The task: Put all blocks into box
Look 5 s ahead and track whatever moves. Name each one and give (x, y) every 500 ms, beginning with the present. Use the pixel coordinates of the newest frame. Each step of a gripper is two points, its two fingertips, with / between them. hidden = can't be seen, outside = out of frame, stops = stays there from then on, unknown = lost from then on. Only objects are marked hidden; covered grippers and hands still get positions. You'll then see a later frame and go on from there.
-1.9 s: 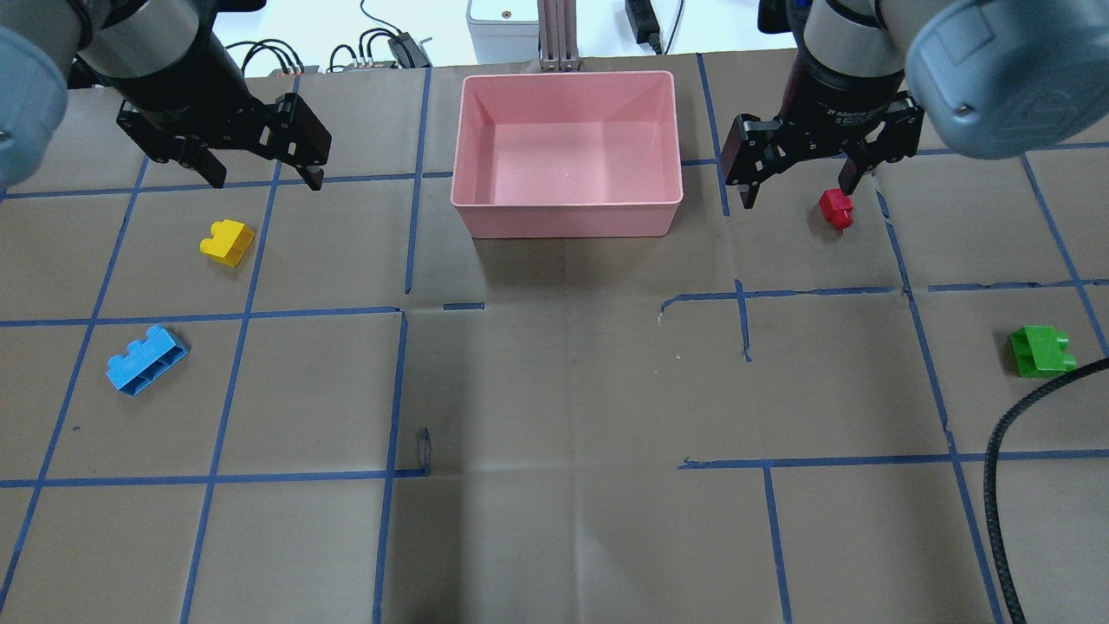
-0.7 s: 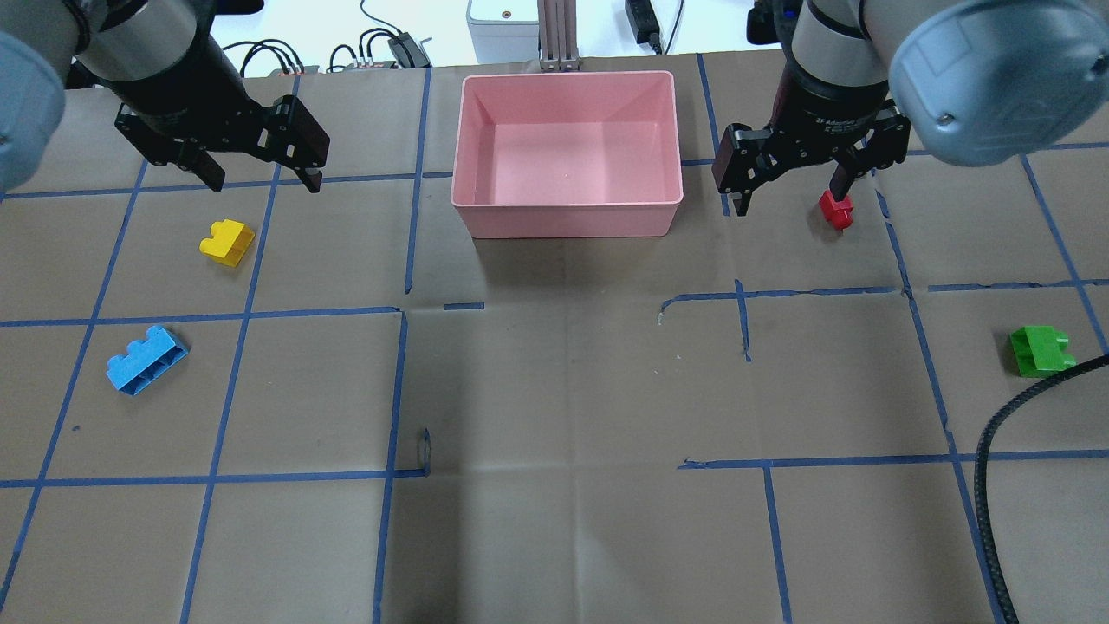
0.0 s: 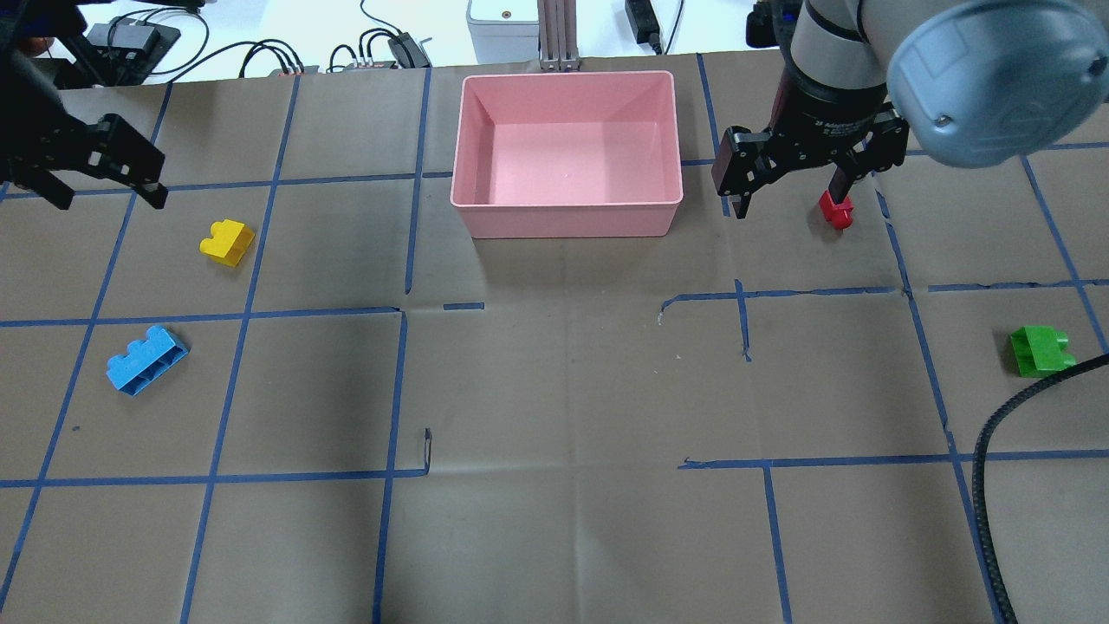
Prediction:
green block: (1041, 352) (1041, 352) (1041, 352) (1041, 352) (1041, 352) (1041, 352) (1041, 352) (1052, 338) (1063, 323) (1075, 307) (920, 215)
long blue block: (147, 359) (147, 359) (147, 359) (147, 359) (147, 359) (147, 359) (147, 359) (138, 355) (127, 351) (117, 348) (78, 302)
robot's left gripper: (74, 205)/(161, 204) outside/(32, 291) outside/(14, 325) (31, 266)/(58, 313) (64, 266)/(86, 312) (103, 300)/(127, 341) (135, 325)/(159, 364) (148, 342)/(171, 380) (142, 355)/(155, 376) (131, 352)/(134, 356) (97, 323)/(100, 327)
robot's right gripper: (742, 212)/(830, 200) (746, 225)/(834, 213) (871, 204)/(960, 190) (1008, 215)/(1095, 202) (1039, 284)/outside (1032, 324)/(1105, 321) (1022, 344)/(1093, 342) (1012, 352)/(1078, 350) (1018, 353)/(1067, 352) (1046, 324)/(1093, 322) (952, 199)/(995, 188)

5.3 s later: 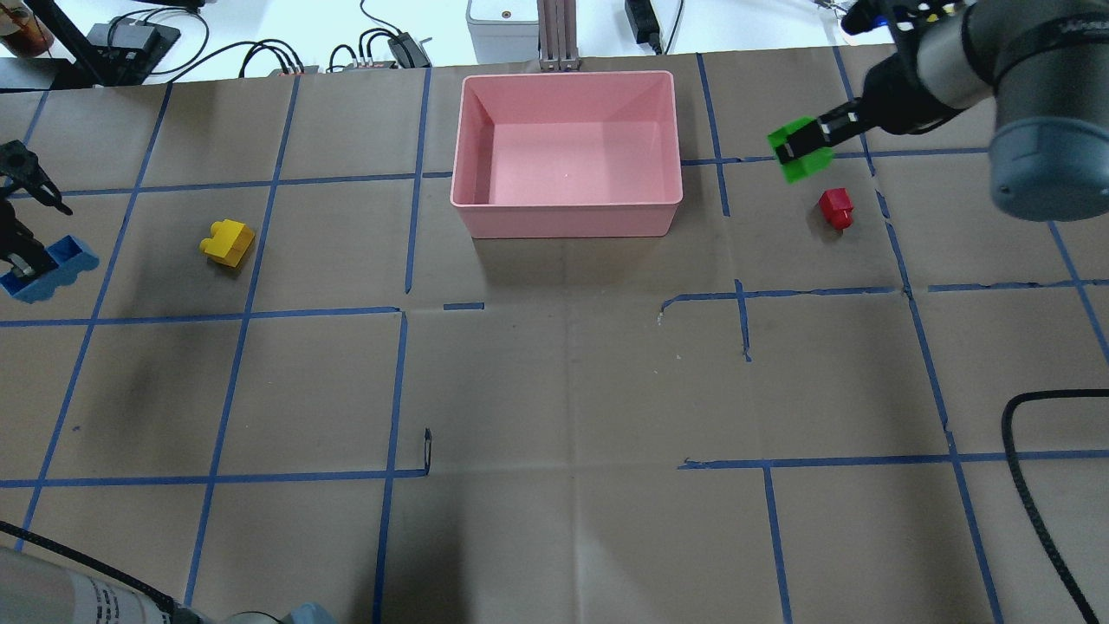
green block: (801, 149) (662, 124) (557, 115) (539, 137) stops
long blue block: (50, 269) (85, 189) (149, 125) (286, 101) (424, 97) (508, 140) (527, 169) stops
small red block: (837, 208) (837, 208) (837, 208) (837, 208) (837, 208) (837, 208) (837, 208) (837, 208) (840, 208) (845, 177) (757, 110)
robot's left gripper: (61, 273)/(64, 277) (58, 176)/(63, 179) (157, 137)/(163, 137) (281, 107)/(287, 106) (419, 90)/(425, 89) (496, 128)/(503, 126) (485, 128)/(533, 116) (405, 82)/(471, 66) (250, 93)/(321, 87) (111, 154)/(171, 162) (106, 167)/(158, 181)
robot's right gripper: (789, 155)/(825, 141) (597, 119)/(629, 104) (540, 113)/(582, 92) (562, 107)/(610, 86) (782, 112)/(846, 97) (849, 184)/(913, 172) (824, 217)/(881, 207) (821, 211)/(876, 203) (827, 210)/(861, 209) (841, 190)/(864, 190) (740, 83)/(763, 81)

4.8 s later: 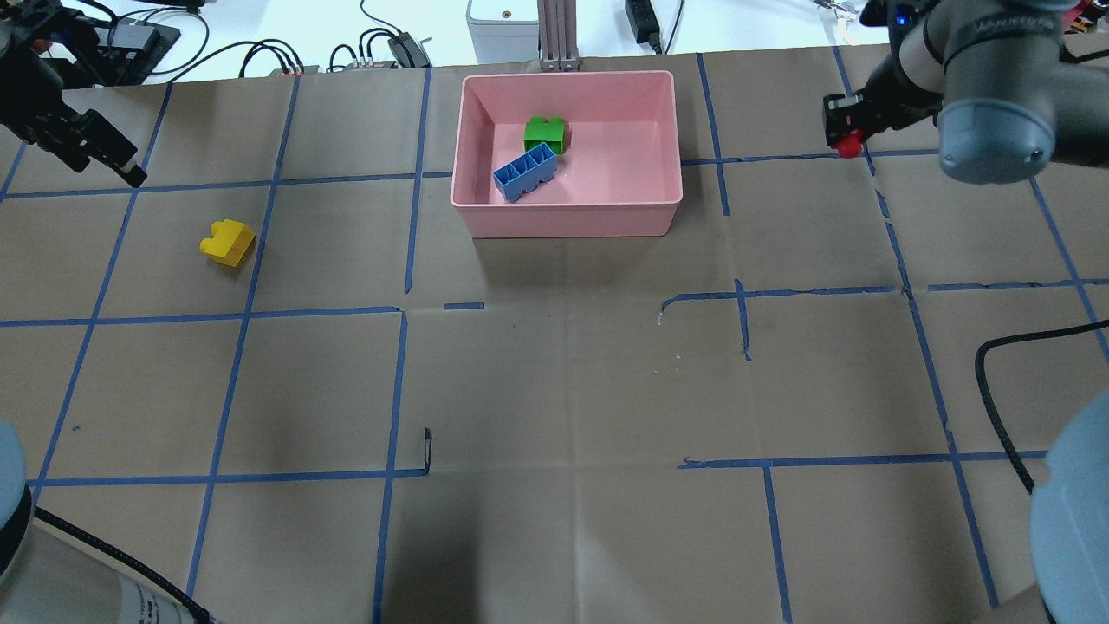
small red block: (847, 139) (642, 73) (556, 79) (601, 153) (636, 191) stops
yellow block: (227, 243) (227, 243) (227, 243) (227, 243) (229, 240) (226, 229) (207, 206) (161, 136) (218, 87) (389, 67) (492, 105)
robot's left gripper: (88, 168)/(141, 181) (145, 173)/(193, 188) (186, 204)/(230, 219) (203, 234)/(246, 249) (213, 248)/(244, 259) (218, 243)/(230, 247) (202, 223)/(206, 224) (140, 154)/(145, 155) (194, 96)/(201, 97) (388, 81)/(395, 79) (494, 112)/(501, 109)
robot's right gripper: (821, 137)/(845, 136) (608, 43)/(631, 42) (524, 70)/(549, 66) (549, 78)/(605, 59) (619, 124)/(680, 111) (723, 129)/(810, 114) (728, 190)/(828, 187) (730, 283)/(822, 279) (728, 292)/(819, 288) stops

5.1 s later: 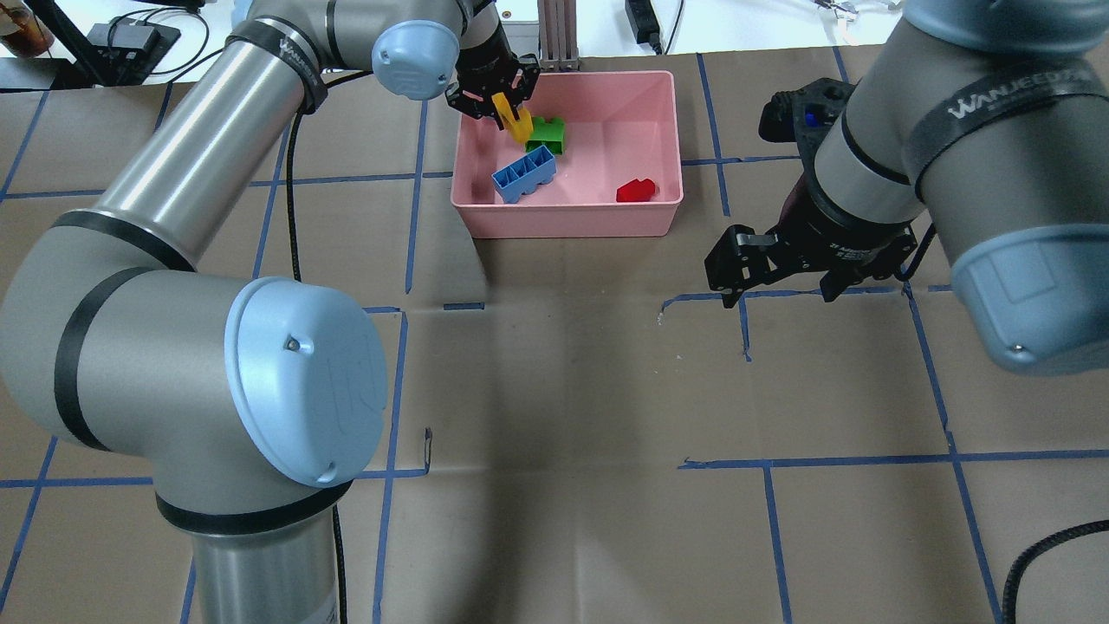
yellow block: (513, 118) (499, 164) stops
robot's left gripper: (501, 119)/(510, 116) (485, 111)/(533, 91) (391, 87)/(456, 68) (261, 128)/(337, 121) (244, 145)/(325, 140) (276, 154)/(360, 153) (249, 152)/(334, 156) (245, 156)/(331, 160) (246, 164)/(332, 167) stops
robot's right gripper: (729, 298)/(819, 294) (744, 323)/(834, 317) (747, 318)/(837, 311) (750, 282)/(842, 277) stops

